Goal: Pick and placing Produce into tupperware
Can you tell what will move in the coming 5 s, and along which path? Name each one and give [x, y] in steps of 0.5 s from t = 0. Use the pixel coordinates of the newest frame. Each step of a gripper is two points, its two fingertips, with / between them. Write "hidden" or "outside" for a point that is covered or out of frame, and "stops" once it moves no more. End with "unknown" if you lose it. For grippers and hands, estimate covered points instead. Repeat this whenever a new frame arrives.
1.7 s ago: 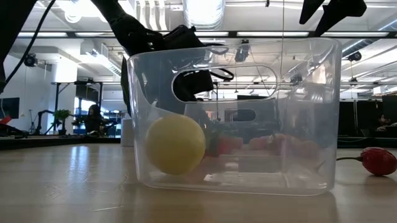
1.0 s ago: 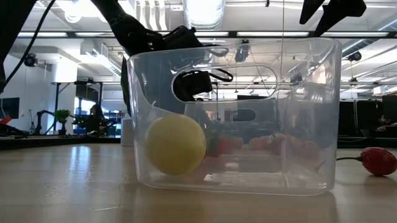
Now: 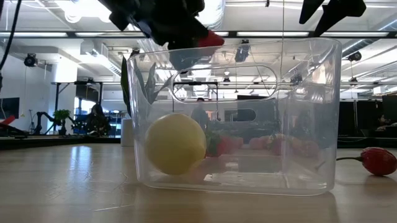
red strawberry: [208, 42] [263, 129] [254, 145] stops
strawberry with large leaves: hidden hidden hidden hidden hidden hidden hidden [189, 116] [199, 123] [216, 135] [234, 146]
robot's left gripper: [212, 52]/[207, 38] [220, 65]/[217, 35] [218, 70]/[216, 45] [215, 111]/[218, 101] [219, 126]/[221, 124] [215, 138]/[217, 137] [218, 145]/[220, 144] [218, 141]/[220, 141] [225, 61]/[223, 49] [221, 63]/[219, 37] [221, 73]/[227, 49]

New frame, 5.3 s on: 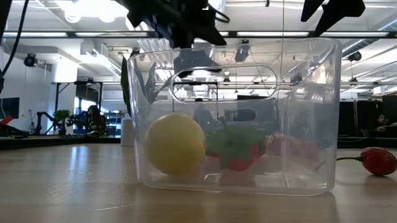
dark red cherry: [378, 161] [378, 161] [378, 161] [377, 160] [377, 160] [388, 156] [342, 46] [293, 34] [293, 157] stops
robot's left gripper: [220, 68]/[224, 45] [208, 56]/[209, 31] [186, 73]/[186, 50] [181, 67]/[179, 44] [178, 69]/[175, 47] [178, 69]/[176, 47] [179, 71]/[177, 51] [176, 75]/[176, 57] [173, 79]/[173, 62] [175, 79]/[175, 64] [176, 78]/[177, 62]
robot's right gripper: [304, 23]/[316, 36] [363, 20]/[349, 43] [393, 93]/[368, 114] [393, 177]/[360, 169] [375, 175]/[357, 171] [384, 175]/[373, 172] [340, 13]/[336, 25] [276, 10]/[274, 35] [324, 80]/[317, 90] [318, 135]/[316, 136] [313, 152]/[310, 150]

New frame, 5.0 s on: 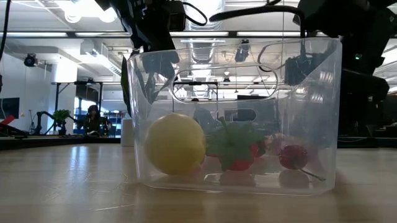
clear plastic bin: [236, 116] [236, 116] [236, 116] [236, 116] [236, 116] [236, 116] [236, 116] [240, 116] [229, 80] [269, 105] [279, 113]
round yellow fruit: [176, 144] [176, 144] [176, 144] [176, 144] [176, 144] [176, 144] [176, 144] [177, 144] [189, 126] [250, 138] [298, 142]
red strawberry: [212, 145] [212, 145] [212, 145] [212, 145] [212, 145] [212, 145] [213, 145] [215, 145] hidden [220, 149] [221, 149]
red strawberry: [251, 145] [251, 145] [251, 145] [251, 145] [251, 145] [251, 145] [251, 145] [254, 145] [255, 111] hidden [261, 142]
strawberry with large leaves: [236, 148] [236, 148] [236, 148] [236, 148] [236, 148] [236, 148] [236, 148] [238, 148] [245, 106] [287, 134] [307, 143]
dark red cherry: [293, 157] [293, 157] [294, 157] [294, 157] [295, 157] [295, 157] [295, 157] [298, 157] [301, 94] [334, 145] [345, 162]
robot's left gripper: [176, 78]/[177, 62] [177, 78]/[178, 62] [177, 77]/[178, 62] [174, 81]/[174, 67] [179, 83]/[178, 70] [208, 119]/[211, 115] [221, 132]/[226, 129] [230, 139]/[235, 136] [228, 140]/[230, 139] [223, 129]/[225, 127] [221, 131]/[217, 133]
robot's right gripper: [313, 152]/[310, 150] [312, 156]/[311, 154] [299, 127]/[299, 128] [262, 41]/[261, 49] [255, 22]/[258, 49] [291, 44]/[301, 57] [307, 66]/[320, 76] stops

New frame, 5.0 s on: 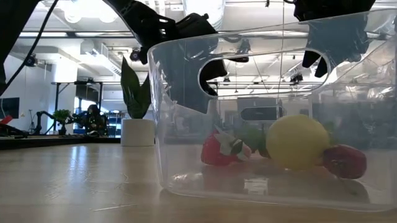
red strawberry: hidden hidden hidden hidden hidden hidden hidden hidden hidden [211, 127] [234, 55]
robot's left gripper: [221, 131]/[217, 133] [229, 129]/[226, 132] [224, 101]/[227, 102] [233, 80]/[238, 79] [221, 119]/[211, 123] [225, 133]/[214, 138] [231, 135]/[220, 138] [228, 147]/[218, 151] [230, 144]/[225, 145] [231, 123]/[229, 123] [242, 57]/[236, 44]
robot's right gripper: [305, 68]/[317, 77] [305, 69]/[317, 78] [307, 70]/[318, 78] [311, 73]/[322, 80] [315, 73]/[325, 81] [317, 71]/[327, 80] [315, 61]/[326, 71] [313, 55]/[324, 66] [315, 60]/[327, 70] [316, 62]/[327, 71] [317, 63]/[328, 72]

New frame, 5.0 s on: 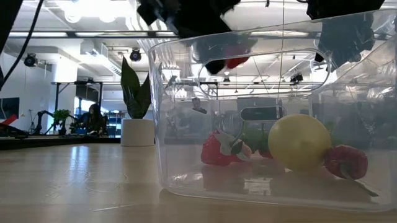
red strawberry: [221, 149] [216, 152] [209, 151] stops
red strawberry: [234, 55] [251, 132] [252, 147] stops
robot's left gripper: [242, 57]/[236, 44] [245, 95]/[238, 67] [217, 83]/[217, 73] [194, 105]/[194, 98] [188, 105]/[188, 100] [190, 104]/[190, 99] [190, 104]/[190, 99] [189, 105]/[190, 100] [190, 105]/[190, 100] [192, 104]/[193, 99] [193, 103]/[192, 100]
robot's right gripper: [317, 63]/[328, 72] [329, 68]/[342, 78] [328, 103]/[335, 106] [316, 128]/[319, 131] [313, 141]/[314, 142] [305, 137]/[305, 138] [303, 137]/[296, 135] [305, 154]/[298, 149] [308, 152]/[303, 150] [294, 106]/[293, 110] [260, 36]/[263, 55]

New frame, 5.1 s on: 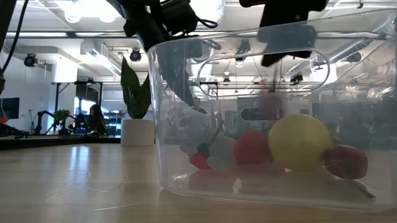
dark red cherry: [270, 106] [270, 142] [270, 149] stops
robot's left gripper: [193, 103]/[191, 100] [197, 101]/[193, 98] [224, 126]/[222, 126] [233, 137]/[233, 138] [230, 140]/[230, 141] [231, 149]/[230, 151] [239, 136]/[239, 137] [245, 135]/[246, 135] [244, 133]/[249, 133] [242, 138]/[249, 138] [244, 142]/[249, 143]
robot's right gripper: [262, 43]/[266, 64] [257, 9]/[272, 31] [308, 50]/[326, 61] [320, 58]/[339, 69] [320, 62]/[338, 72] stops

